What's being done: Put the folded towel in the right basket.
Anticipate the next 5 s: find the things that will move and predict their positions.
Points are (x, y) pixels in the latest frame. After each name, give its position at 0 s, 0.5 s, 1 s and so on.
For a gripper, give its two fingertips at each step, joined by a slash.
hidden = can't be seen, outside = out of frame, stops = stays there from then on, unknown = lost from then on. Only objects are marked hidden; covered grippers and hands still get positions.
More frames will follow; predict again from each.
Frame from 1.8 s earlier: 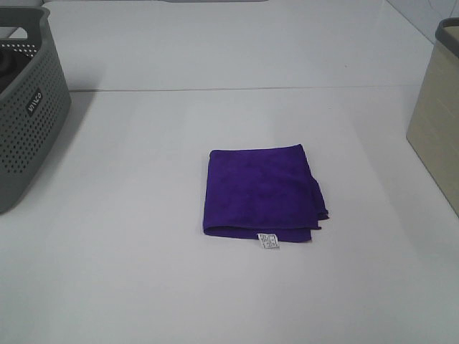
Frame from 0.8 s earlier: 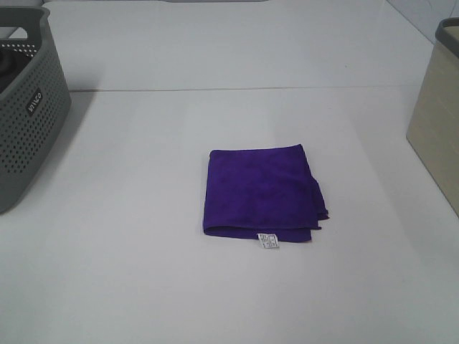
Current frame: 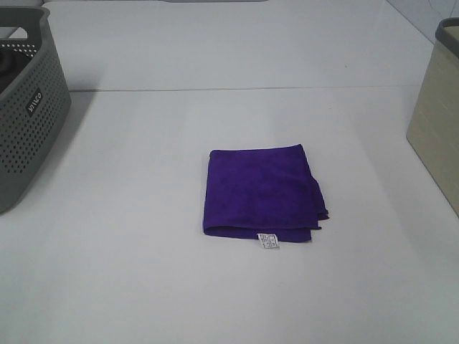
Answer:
folded purple towel: (263, 193) (263, 193) (263, 193) (263, 193) (263, 193) (263, 193) (263, 193) (263, 193) (236, 202) (235, 182) (307, 92)
black robot gripper: outside outside outside outside outside (335, 102)/(398, 122) (311, 133)/(367, 149) (287, 163)/(336, 177) (251, 183)/(280, 185) (237, 158)/(250, 153) (240, 123)/(249, 120)

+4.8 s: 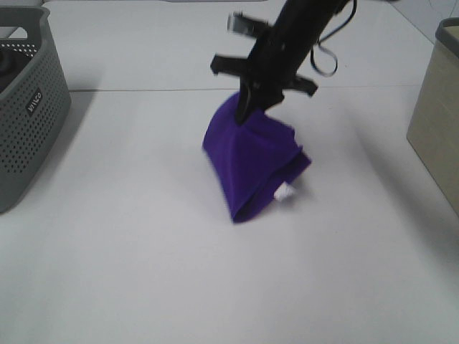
folded purple towel: (254, 156) (379, 7) hidden hidden hidden hidden hidden hidden hidden hidden hidden

